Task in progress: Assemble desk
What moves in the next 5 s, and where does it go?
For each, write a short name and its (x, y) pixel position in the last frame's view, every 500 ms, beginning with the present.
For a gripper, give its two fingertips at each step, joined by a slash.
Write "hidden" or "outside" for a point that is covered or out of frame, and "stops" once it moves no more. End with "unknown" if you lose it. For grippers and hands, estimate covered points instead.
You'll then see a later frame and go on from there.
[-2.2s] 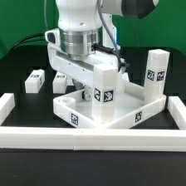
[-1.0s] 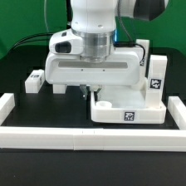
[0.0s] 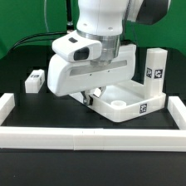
white desk top: (118, 98) (115, 98) (108, 97) (115, 100) (119, 103) (124, 107) (125, 111) (126, 113) stops
white desk leg: (155, 72) (157, 69) (146, 66) (148, 67) (149, 69) (153, 71) hidden hidden hidden (158, 74) (158, 74)
white desk leg: hidden hidden (84, 60) (85, 64) (84, 66) (83, 69) (85, 72) stops
gripper: (90, 103)/(93, 103) (100, 106)/(102, 105) (101, 107)/(102, 106) (118, 112)/(118, 111) (121, 115)/(121, 113) (133, 123)/(133, 121) (134, 127)/(134, 126) (137, 128)/(133, 114) (131, 104)/(127, 87) (117, 74)/(114, 62) (114, 74)/(113, 62)

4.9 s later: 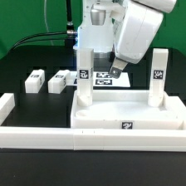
gripper: (115, 74)/(113, 62) (100, 69)/(111, 61) (87, 63)/(111, 62) (65, 57)/(99, 59) (62, 56)/(96, 60) (37, 62)/(68, 64) (23, 63)/(50, 65) (16, 65)/(37, 66) (30, 69)/(50, 72) (32, 69)/(52, 73) (38, 68)/(58, 72)

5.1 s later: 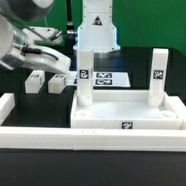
white desk leg: (59, 82) (59, 82) (59, 82) (59, 82) (59, 82) (59, 82) (59, 82) (59, 82) (59, 82) (58, 79) (56, 71)
gripper: (38, 68)/(58, 71) (43, 71)/(64, 74) (44, 73)/(65, 75) (44, 76)/(65, 77) (45, 77)/(65, 78) (48, 74)/(68, 76) (49, 74)/(69, 77) (50, 75)/(70, 79) (52, 76)/(67, 79) (55, 77)/(64, 79) (48, 62)/(58, 62)

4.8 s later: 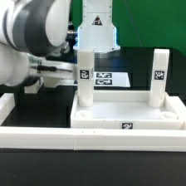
white desk leg: (57, 76) (54, 62) (49, 63) (45, 59) (40, 56) (39, 58) (43, 61) (59, 61) (87, 60) (119, 60) (147, 61)
gripper: (52, 72)/(61, 73) (48, 58)/(57, 58) (42, 60)/(52, 60) (39, 53)/(50, 52) (36, 49)/(48, 48) (31, 51)/(44, 51) (42, 54)/(56, 53) (40, 54)/(55, 54) (83, 53)/(98, 53) (117, 52)/(133, 51) (140, 53)/(157, 53)

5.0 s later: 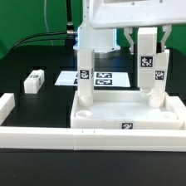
white desk leg: (147, 61) (158, 64) (164, 68) (177, 80) (177, 81) (178, 82) (177, 83) (174, 84) (174, 85) (174, 86) (173, 88)
gripper: (140, 53)/(157, 53) (151, 55)/(168, 55) (160, 61)/(176, 61) (168, 71)/(184, 71) (169, 73)/(184, 73) (169, 73)/(184, 73) (168, 75)/(184, 75) (165, 76)/(181, 76) (166, 76)/(181, 76) (166, 78)/(182, 78) (165, 80)/(181, 80)

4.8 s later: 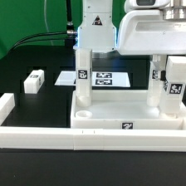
white desk leg: (174, 88) (173, 88) (173, 88) (173, 88) (173, 88) (173, 88) (173, 88) (171, 88) (168, 88) (169, 88) (171, 88)
gripper: (165, 80)/(181, 80) (164, 80)/(182, 80) (156, 68)/outside (154, 53)/outside (151, 57)/outside (154, 63)/outside (158, 69)/outside (164, 70)/(181, 70) (162, 69)/(179, 71) (168, 68)/(179, 72) (173, 68)/(180, 72)

